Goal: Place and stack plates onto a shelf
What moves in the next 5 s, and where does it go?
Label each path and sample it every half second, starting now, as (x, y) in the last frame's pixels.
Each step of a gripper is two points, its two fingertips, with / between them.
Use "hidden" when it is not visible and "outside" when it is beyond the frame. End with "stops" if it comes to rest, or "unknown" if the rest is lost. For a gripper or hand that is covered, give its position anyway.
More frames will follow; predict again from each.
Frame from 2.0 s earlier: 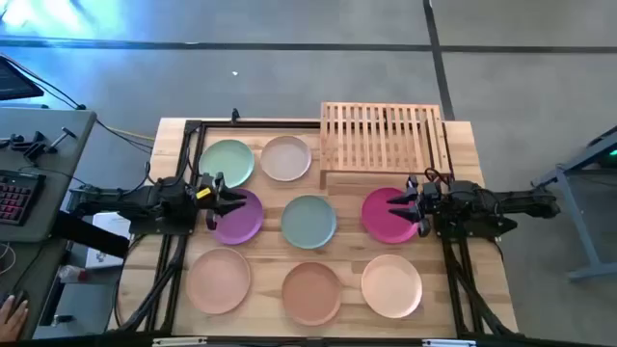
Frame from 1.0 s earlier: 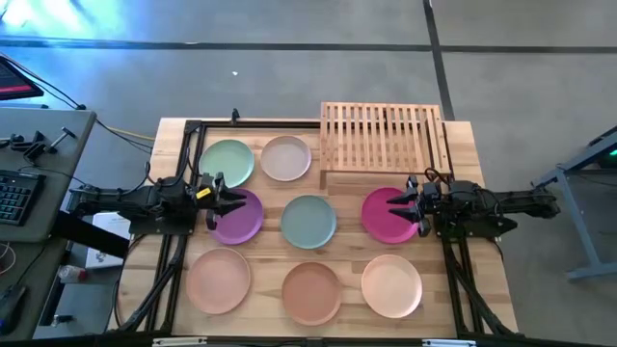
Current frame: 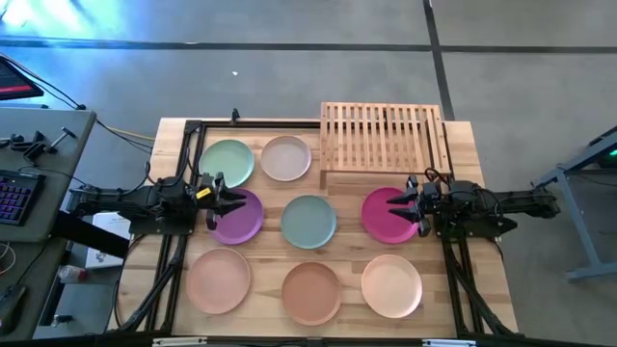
robot's left gripper: (247, 199)/(246, 204) (247, 197)/(246, 203) (247, 194)/(246, 198) (247, 194)/(246, 197) (247, 194)/(246, 197) (245, 187)/(245, 188) (228, 161)/(227, 164) (239, 159)/(240, 163) (242, 164)/(243, 168) (242, 168)/(244, 173) (242, 168)/(244, 173)
robot's right gripper: (388, 210)/(386, 203) (388, 210)/(386, 203) (388, 210)/(386, 203) (388, 210)/(386, 203) (388, 210)/(386, 203) (392, 202)/(390, 195) (413, 186)/(410, 178) (401, 183)/(400, 176) (378, 198)/(380, 192) (369, 216)/(373, 212) (367, 231)/(372, 226)

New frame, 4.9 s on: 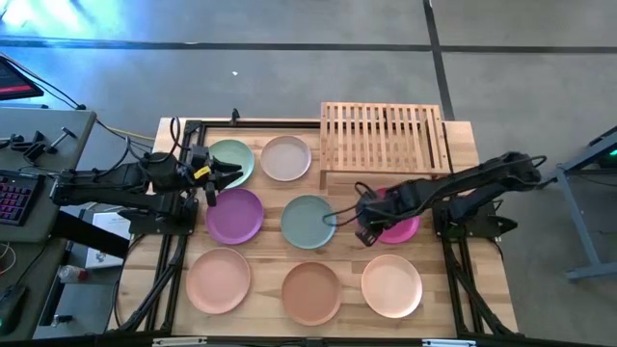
magenta plate: (390, 215) (390, 215) (390, 215) (390, 215) (390, 215) (380, 223) (368, 227) (360, 204) (353, 175) (346, 147) (368, 127)
robot's right gripper: (367, 229)/(372, 224) (368, 234)/(373, 229) (368, 235)/(373, 230) (370, 235)/(375, 230) (374, 235)/(374, 235) (365, 242)/(365, 242) (356, 246)/(356, 246) (348, 249)/(348, 249) (349, 228)/(349, 228) (349, 178)/(349, 178) (354, 143)/(354, 143)

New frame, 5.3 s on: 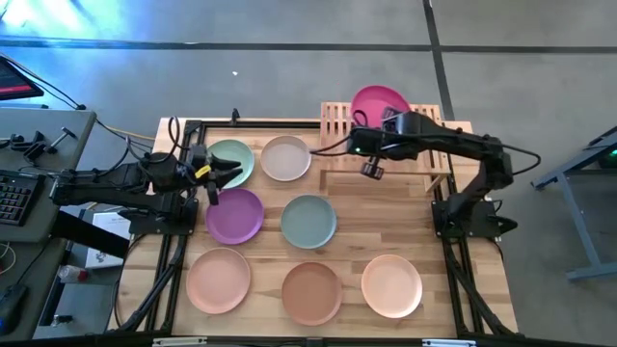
magenta plate: (381, 116) (414, 127) (416, 131) stops
robot's left gripper: (242, 165)/(243, 170) (241, 162)/(243, 167) (240, 161)/(242, 166) (240, 161)/(242, 166) (240, 162)/(242, 167) (240, 169)/(242, 174) (249, 189)/(251, 193) (254, 203)/(258, 206) (255, 213)/(260, 215) (260, 222)/(265, 223) (259, 223)/(264, 225)
robot's right gripper: (377, 142)/(377, 142) (403, 150)/(403, 150) (405, 155)/(405, 155) (403, 157)/(403, 156) (399, 158)/(403, 152) (382, 157)/(387, 152) (375, 170)/(380, 165) (374, 174)/(380, 169) stops

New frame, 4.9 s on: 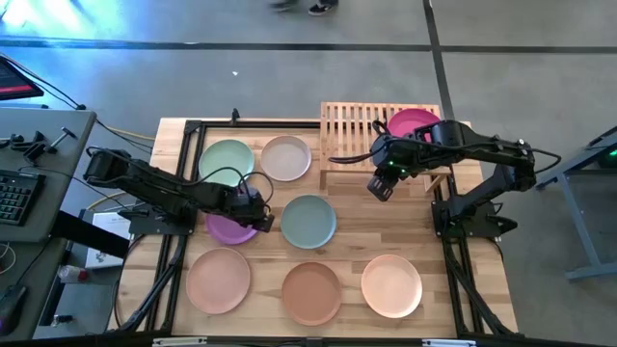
purple plate: (234, 216) (234, 216) (234, 216) (239, 218) (243, 220) (248, 221) (254, 216) (261, 209) (272, 195) (280, 184) (288, 180)
robot's left gripper: (260, 223)/(265, 225) (258, 223)/(263, 225) (258, 226)/(262, 228) (259, 231)/(260, 231) (261, 236)/(261, 236) (260, 237)/(260, 237) (258, 237)/(258, 237) (258, 234)/(258, 234) (259, 221)/(259, 221) (260, 209)/(260, 209) (263, 204)/(263, 204)
robot's right gripper: (375, 176)/(380, 169) (375, 176)/(380, 169) (375, 176)/(380, 169) (375, 176)/(380, 169) (375, 174)/(380, 167) (372, 173)/(377, 167) (368, 172)/(373, 166) (366, 171)/(372, 166) (354, 175)/(361, 169) (331, 176)/(338, 171) (326, 175)/(333, 171)

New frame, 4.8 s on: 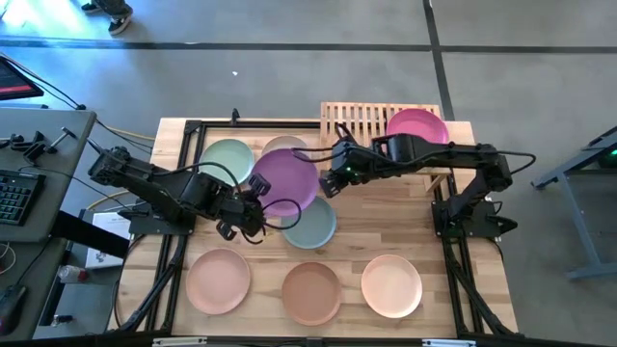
purple plate: (284, 182) (293, 177) (295, 177) (295, 176) (297, 177) (315, 178) (343, 155) (364, 141) (384, 126) (403, 115) (417, 119)
robot's left gripper: (262, 206)/(262, 206) (270, 201)/(270, 201) (273, 201)/(273, 201) (274, 201)/(274, 202) (276, 196)/(273, 202) (276, 189)/(273, 196) (273, 167)/(272, 174) (267, 144)/(267, 152) (259, 130)/(261, 138) (254, 123)/(256, 131) (253, 124)/(255, 131)
robot's right gripper: (328, 177)/(335, 173) (324, 170)/(331, 167) (325, 169)/(329, 167) (326, 168)/(326, 168) (327, 167)/(327, 167) (344, 162)/(344, 162) (372, 138)/(372, 138) (392, 114)/(392, 114) (407, 119)/(407, 119) (433, 119)/(433, 119) (445, 129)/(445, 129)

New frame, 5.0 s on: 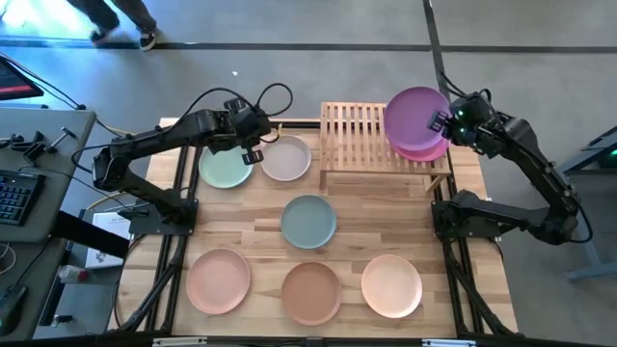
purple plate: (417, 119) (419, 123) (419, 125) (417, 128) (417, 130) (415, 132) stops
robot's right gripper: (445, 129)/(445, 129) (448, 132)/(448, 132) (447, 137)/(447, 137) (447, 140)/(447, 140) (448, 139)/(448, 139) (446, 140)/(446, 140) (446, 140)/(446, 140) (447, 140)/(447, 140) (447, 140)/(447, 140) (445, 138)/(450, 141) (431, 140)/(438, 141)

